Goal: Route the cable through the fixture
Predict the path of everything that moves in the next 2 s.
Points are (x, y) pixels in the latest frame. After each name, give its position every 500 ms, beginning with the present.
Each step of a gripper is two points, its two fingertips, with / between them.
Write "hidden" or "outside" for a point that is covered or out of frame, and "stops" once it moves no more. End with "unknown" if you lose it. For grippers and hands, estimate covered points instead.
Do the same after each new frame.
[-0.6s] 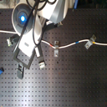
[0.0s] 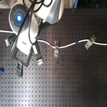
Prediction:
robot's right gripper: (36, 36)/(37, 35) (31, 39)/(31, 38) (27, 37)/(27, 36) (22, 36)/(22, 35) (23, 41)/(22, 40)

